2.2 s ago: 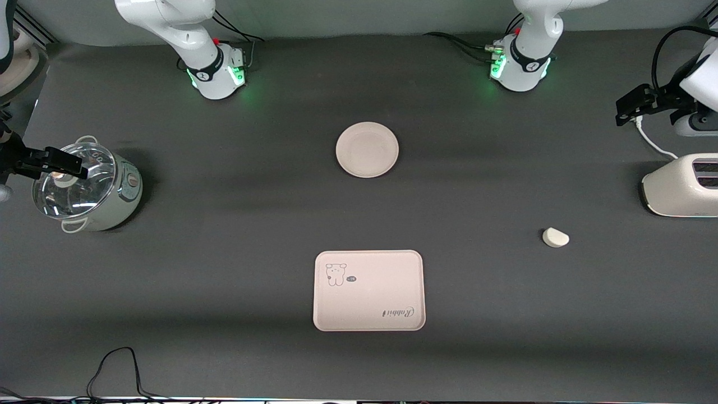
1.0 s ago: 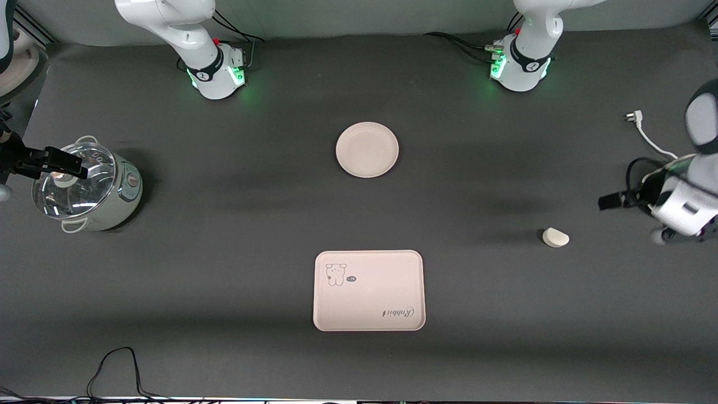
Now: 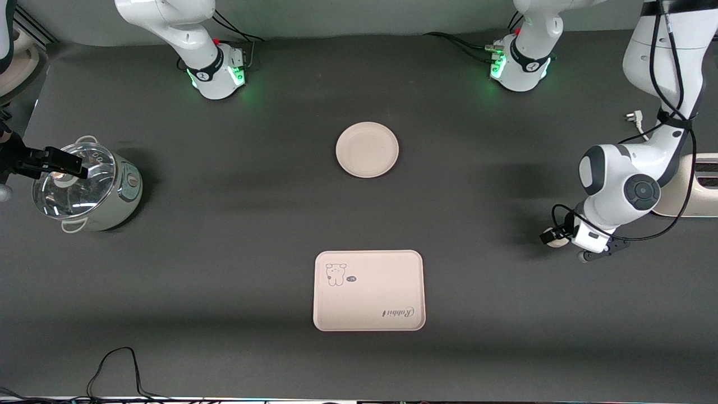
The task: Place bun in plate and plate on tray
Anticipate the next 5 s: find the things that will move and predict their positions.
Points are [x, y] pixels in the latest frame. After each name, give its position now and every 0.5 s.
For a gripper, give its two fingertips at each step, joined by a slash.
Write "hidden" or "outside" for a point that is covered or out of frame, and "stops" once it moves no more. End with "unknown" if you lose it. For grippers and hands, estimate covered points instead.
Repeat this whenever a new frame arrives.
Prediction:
small white bun: [555, 238] [555, 238] [565, 226] [531, 185] [450, 143] hidden hidden hidden hidden hidden [379, 140]
robot's left gripper: [545, 240]/[571, 230] [549, 243]/[561, 237] [562, 233]/[566, 232] [538, 183]/[542, 182] [445, 142]/[448, 140] [378, 119]/[381, 117] [363, 135]/[366, 133] [370, 147]/[372, 146] [364, 152]/[377, 144] [366, 163]/[380, 153] [388, 192]/[408, 174]
robot's right gripper: [41, 174]/[84, 174] [41, 174]/[84, 174] [41, 174]/[84, 174] [41, 174]/[84, 174] [41, 174]/[84, 174] [41, 174]/[84, 174] [41, 174]/[84, 174] [41, 174]/[84, 174] [41, 174]/[84, 174] [50, 169]/[93, 168] [113, 132]/[154, 130]

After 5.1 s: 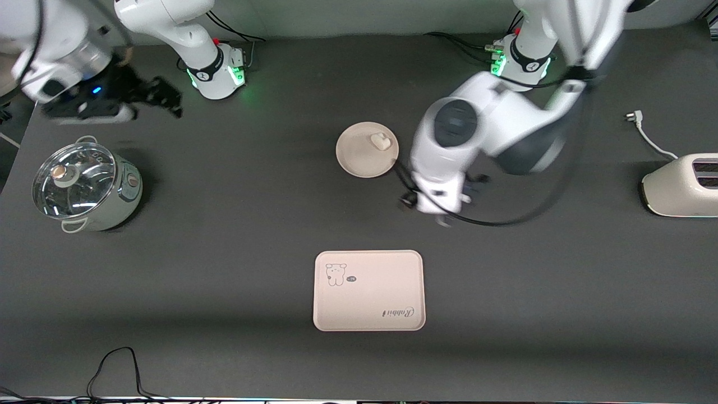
robot's left gripper: [409, 204]/[432, 181] [562, 214]/[596, 190] [664, 183]/[707, 166] [670, 170]/[717, 158] [664, 160]/[711, 150] [630, 143]/[676, 138] [634, 145]/[681, 141] [630, 147]/[677, 144] [626, 148]/[673, 145] stops
robot's right gripper: [138, 115]/[179, 114] [215, 86]/[254, 82] [295, 93]/[334, 92] [326, 101]/[363, 99] [315, 130]/[345, 126] [322, 155]/[350, 152] [323, 157]/[349, 155] [324, 157]/[348, 155] [330, 156]/[345, 155] [339, 157]/[341, 156] [339, 152]/[340, 152]

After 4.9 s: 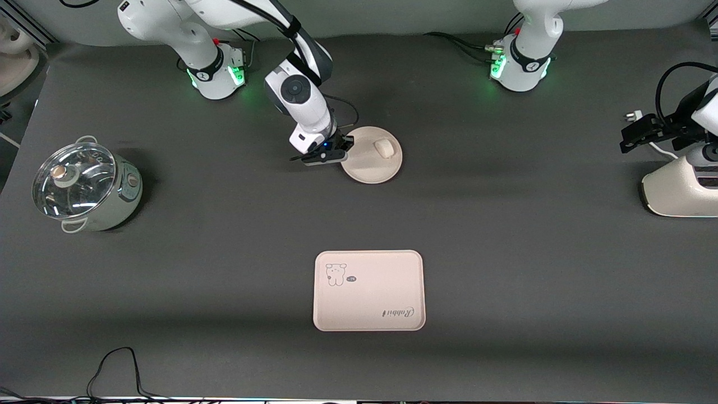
small white bun: [385, 148] [380, 125] [384, 160] [395, 239] [399, 284] [391, 292] stops
round white plate: [371, 155] [367, 132] [367, 170] [377, 249] [381, 294] [374, 301] stops
robot's left gripper: [624, 149]/[673, 146] [624, 152]/[672, 150] [626, 153]/[674, 150] [627, 155]/[675, 151] [627, 157]/[675, 153] [628, 159]/[676, 154] stops
robot's right gripper: [340, 156]/[341, 155] [331, 137]/[332, 136] [328, 174]/[330, 174] [340, 254]/[341, 253] [344, 294]/[345, 294] [340, 298]/[341, 298] [336, 297]/[346, 297] [322, 288]/[353, 287] [251, 228]/[288, 225] [92, 158]/[139, 148] [41, 162]/[86, 155]

